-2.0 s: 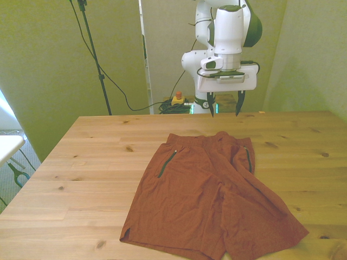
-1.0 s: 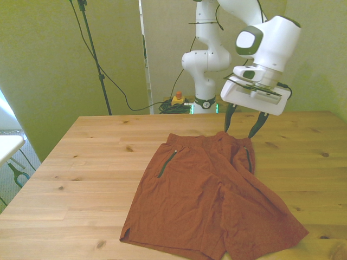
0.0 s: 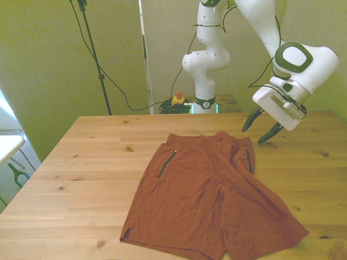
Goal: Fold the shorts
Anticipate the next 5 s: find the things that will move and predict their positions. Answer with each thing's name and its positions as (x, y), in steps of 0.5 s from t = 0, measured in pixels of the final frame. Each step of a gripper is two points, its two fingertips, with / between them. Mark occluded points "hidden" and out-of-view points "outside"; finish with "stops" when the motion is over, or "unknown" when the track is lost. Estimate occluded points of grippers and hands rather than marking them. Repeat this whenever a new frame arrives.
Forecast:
rust-brown shorts: (209, 201) (209, 201) (209, 201) (208, 201) (208, 201) (213, 195) (217, 188) (208, 184) (200, 181) stops
gripper: (245, 130)/(259, 141) (237, 131)/(251, 142) (235, 133)/(247, 143) (239, 137)/(245, 142) (240, 138)/(240, 138) (247, 120)/(247, 120) (245, 108)/(245, 108) (215, 98)/(215, 98) (176, 117)/(176, 117) (165, 129)/(170, 130) (161, 119)/(173, 123)

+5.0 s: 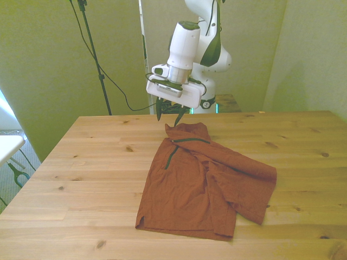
gripper: (161, 119)/(173, 123) (171, 92)/(192, 102) (227, 111)/(243, 124) (262, 137)/(275, 146) (271, 147)/(283, 154) (266, 156)/(278, 163) (252, 161)/(266, 169) (253, 163)/(266, 170) (257, 167)/(264, 170) (259, 169)/(260, 170) (258, 157)/(258, 157)

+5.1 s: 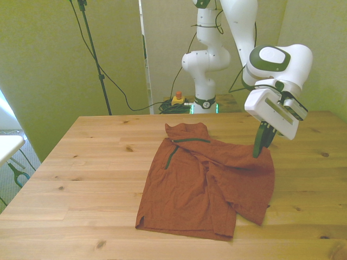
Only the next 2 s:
rust-brown shorts: (201, 181) (194, 183) (187, 186) stops
gripper: (254, 154)/(254, 154) (220, 149)/(220, 149) (171, 154)/(171, 154) (140, 158)/(141, 159) (175, 145)/(189, 150)

